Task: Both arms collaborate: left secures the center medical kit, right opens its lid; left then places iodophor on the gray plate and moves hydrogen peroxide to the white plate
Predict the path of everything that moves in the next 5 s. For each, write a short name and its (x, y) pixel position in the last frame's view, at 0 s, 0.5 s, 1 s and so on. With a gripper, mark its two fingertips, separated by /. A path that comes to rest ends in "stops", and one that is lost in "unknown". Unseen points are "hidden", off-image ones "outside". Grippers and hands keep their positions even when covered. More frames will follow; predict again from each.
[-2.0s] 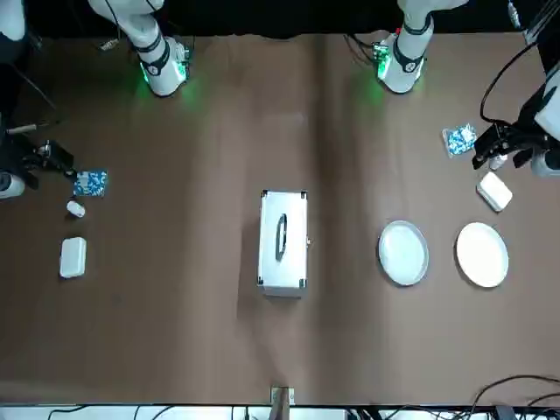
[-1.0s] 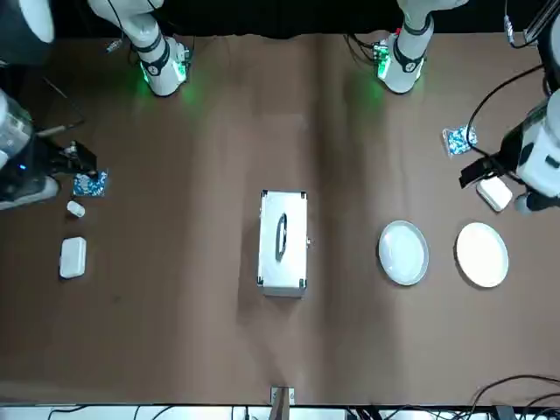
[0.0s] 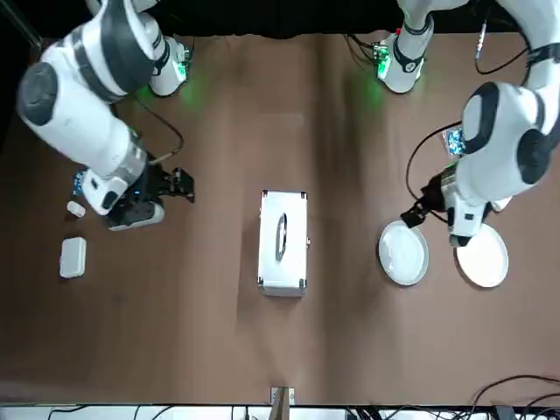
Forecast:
left gripper: (193, 201)/(193, 194) (237, 210)/(238, 202) (266, 222)/(270, 214) (281, 230)/(286, 224) (289, 232)/(296, 229) (288, 232)/(296, 230) (288, 231)/(297, 229) (285, 232)/(295, 230) (282, 233)/(293, 231) stops
right gripper: (409, 227)/(403, 218) (378, 240)/(371, 231) (353, 249)/(347, 241) (336, 251)/(330, 244) (325, 256)/(320, 250) (317, 255)/(312, 249) (312, 254)/(308, 247) (311, 253)/(308, 245) stops

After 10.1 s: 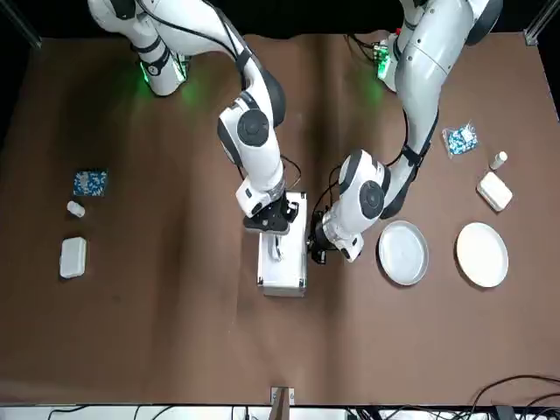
silver medical kit lid with handle: (283, 240) (283, 240) (283, 240) (281, 238) (276, 236) (268, 232) (261, 230) (256, 229) (251, 228) stops
left gripper: (275, 232)/(284, 231) (276, 232)/(283, 231) (277, 232)/(282, 231) (273, 230)/(277, 229) (265, 228)/(269, 226) (254, 222)/(257, 220) (250, 219)/(253, 215) (246, 219)/(247, 215) (241, 220)/(241, 215) (235, 224)/(235, 218) (230, 228)/(230, 221)

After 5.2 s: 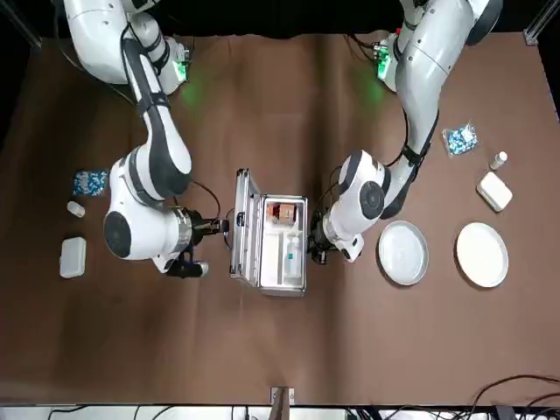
left gripper: (227, 229)/(227, 222) (189, 222)/(189, 215) (139, 214)/(138, 207) (94, 209)/(93, 202) (79, 211)/(79, 204) (76, 210)/(76, 204) (76, 209)/(77, 203) stops
right gripper: (309, 250)/(307, 241) (309, 252)/(308, 243) (315, 255)/(312, 247) (324, 259)/(320, 252) (317, 251)/(313, 243) (296, 231)/(295, 221) (288, 228)/(287, 213) (283, 229)/(283, 211) (280, 227)/(280, 209) (278, 225)/(279, 207) (277, 223)/(278, 205)

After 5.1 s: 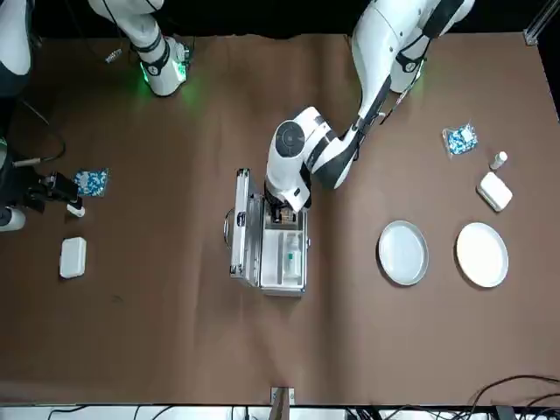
brown iodophor bottle with orange cap: (283, 212) (283, 212) (283, 212) (283, 212) (283, 213) (290, 222) (305, 241) (322, 258) (361, 258) (400, 257) (429, 254)
left gripper: (80, 208)/(81, 201) (83, 207)/(84, 200) (87, 206)/(88, 199) (91, 204)/(92, 197) stops
right gripper: (277, 222)/(277, 205) (277, 223)/(277, 205) (276, 223)/(277, 205) (276, 222)/(277, 205) (276, 223)/(277, 207) (283, 232)/(284, 216) (300, 250)/(299, 234) (318, 267)/(317, 250) (358, 267)/(358, 249) (399, 267)/(398, 248) (428, 263)/(428, 244)

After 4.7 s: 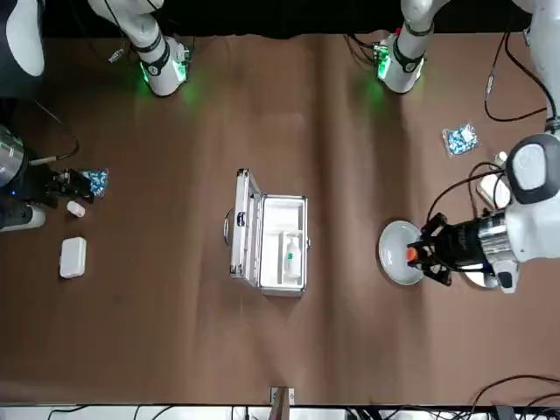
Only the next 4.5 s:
brown iodophor bottle with orange cap: (418, 257) (439, 252) (457, 251) (474, 249) (482, 245) (482, 243) (487, 243) stops
right gripper: (418, 267)/(417, 248) (437, 261)/(437, 240) (455, 257)/(456, 237) (476, 252)/(474, 234) (489, 247)/(483, 231) (490, 245)/(483, 230) (495, 245)/(486, 231) (498, 246)/(488, 232) (501, 246)/(491, 232) (503, 247)/(492, 232)

